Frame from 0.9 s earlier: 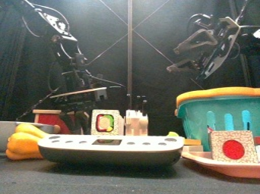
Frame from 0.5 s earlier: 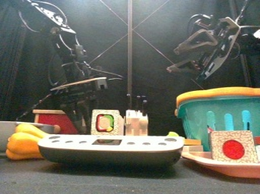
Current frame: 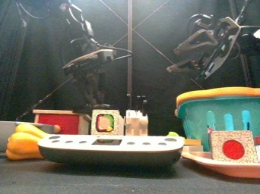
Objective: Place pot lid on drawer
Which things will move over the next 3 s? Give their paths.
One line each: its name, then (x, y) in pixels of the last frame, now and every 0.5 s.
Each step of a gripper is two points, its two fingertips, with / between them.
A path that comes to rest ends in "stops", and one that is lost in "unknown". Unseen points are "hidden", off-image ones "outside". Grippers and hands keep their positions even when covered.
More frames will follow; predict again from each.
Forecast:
black pot lid: (93, 111) (82, 84) (64, 91) (63, 105) (66, 108) stops
left gripper: (91, 106)/(98, 104) (79, 79)/(86, 80) (61, 87)/(67, 87) (61, 101)/(67, 101) (64, 105)/(70, 104) stops

